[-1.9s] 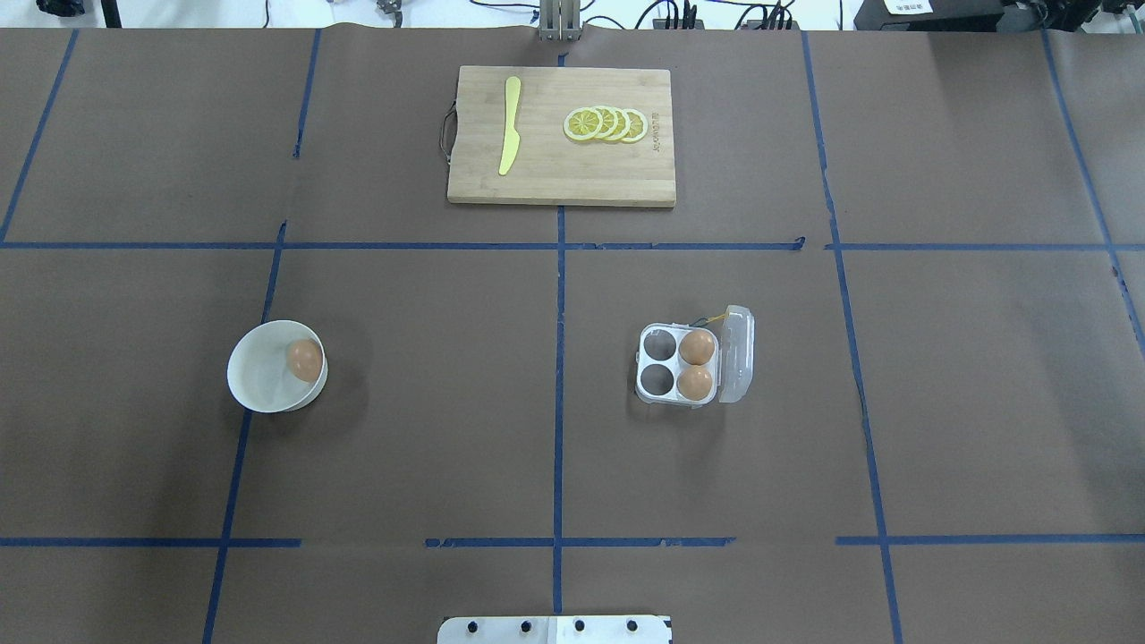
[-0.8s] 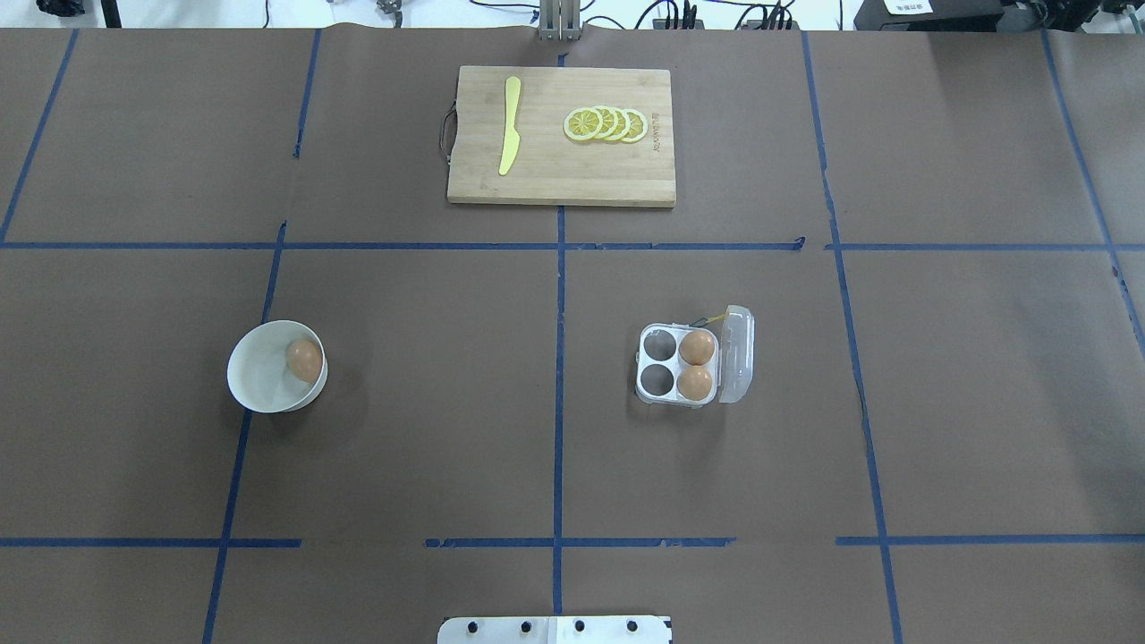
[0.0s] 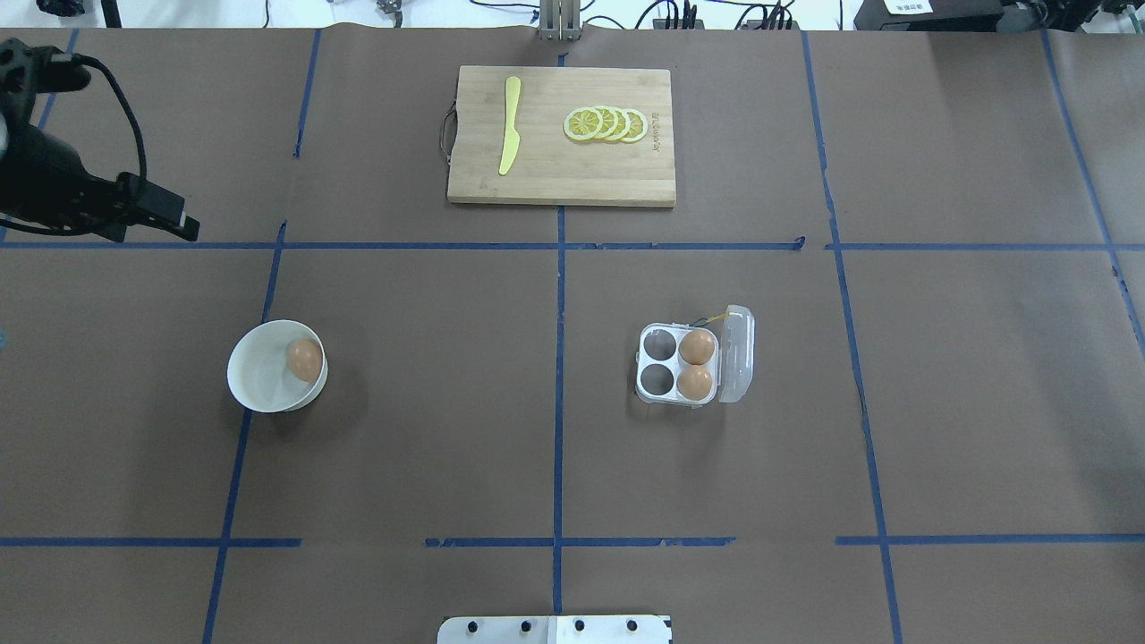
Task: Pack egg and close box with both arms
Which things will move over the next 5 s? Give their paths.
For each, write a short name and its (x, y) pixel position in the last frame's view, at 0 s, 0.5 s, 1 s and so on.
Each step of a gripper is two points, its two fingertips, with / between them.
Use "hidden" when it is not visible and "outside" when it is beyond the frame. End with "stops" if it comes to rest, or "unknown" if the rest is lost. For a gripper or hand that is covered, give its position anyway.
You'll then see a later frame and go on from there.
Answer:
brown egg: (304, 360) (304, 360) (304, 360) (304, 360) (304, 360) (304, 360) (299, 363) (295, 363) (292, 363) (283, 363) (281, 350)
robot's left gripper: (140, 251)/(210, 247) (196, 337)/(266, 322) (219, 356)/(284, 341) (240, 362)/(301, 349) (248, 365)/(306, 354) (257, 363)/(315, 352) (255, 365)/(312, 355) (260, 367)/(311, 358) (262, 367)/(309, 359) (266, 363)/(301, 358) (248, 356)/(284, 350)

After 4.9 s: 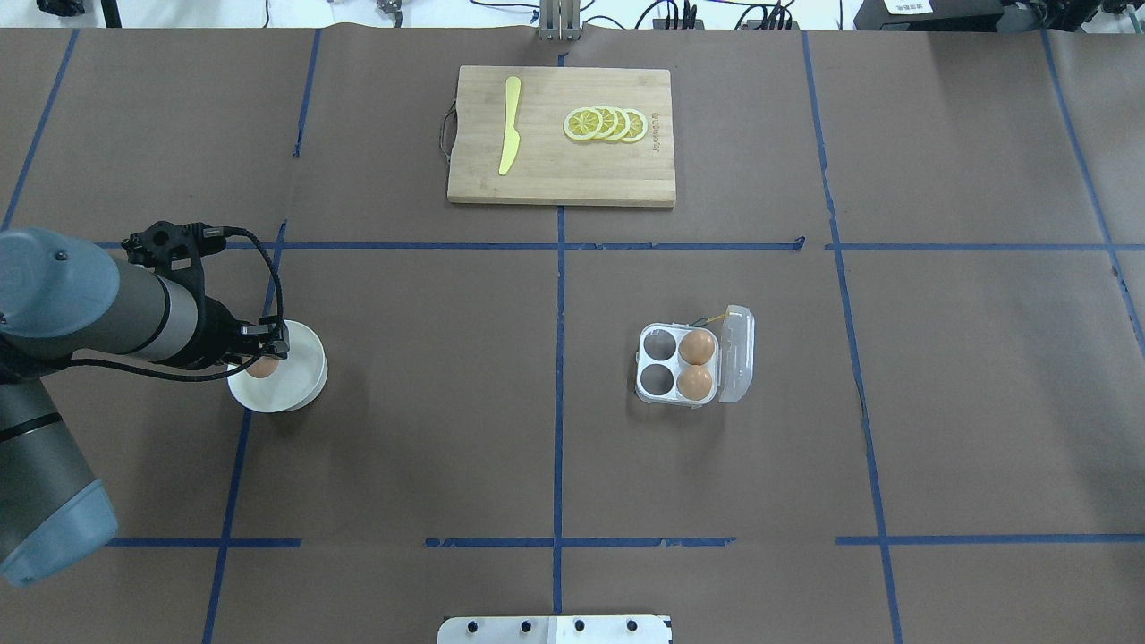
brown egg: (261, 360) (389, 299) (490, 303) (589, 313) (670, 325) (664, 338) stops
robot's left gripper: (248, 358)/(283, 352) (358, 297)/(392, 292) (539, 301)/(570, 301) (648, 318)/(680, 321) (658, 333)/(690, 337) (643, 326)/(692, 331) (572, 297)/(637, 301) (434, 253)/(506, 261) (293, 191)/(369, 203) (179, 133)/(258, 151) (128, 123)/(206, 151)
robot's right gripper: outside outside outside outside outside outside outside (1071, 246)/(1137, 261) (906, 332)/(940, 339) (772, 375)/(772, 375) (649, 348)/(649, 348)

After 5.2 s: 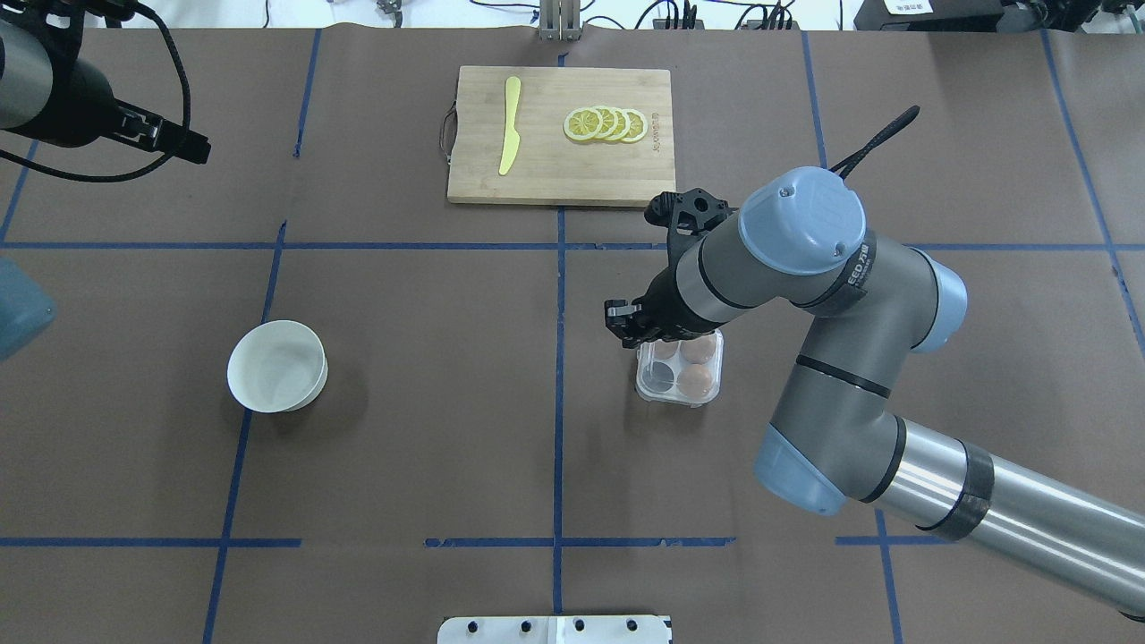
robot's left gripper: (126, 127)/(204, 155) (82, 140)/(158, 166) outside outside outside outside outside outside outside stops
robot's right gripper: (626, 340)/(627, 340) (640, 271)/(686, 276) (895, 194)/(969, 187) outside outside outside outside outside outside stops

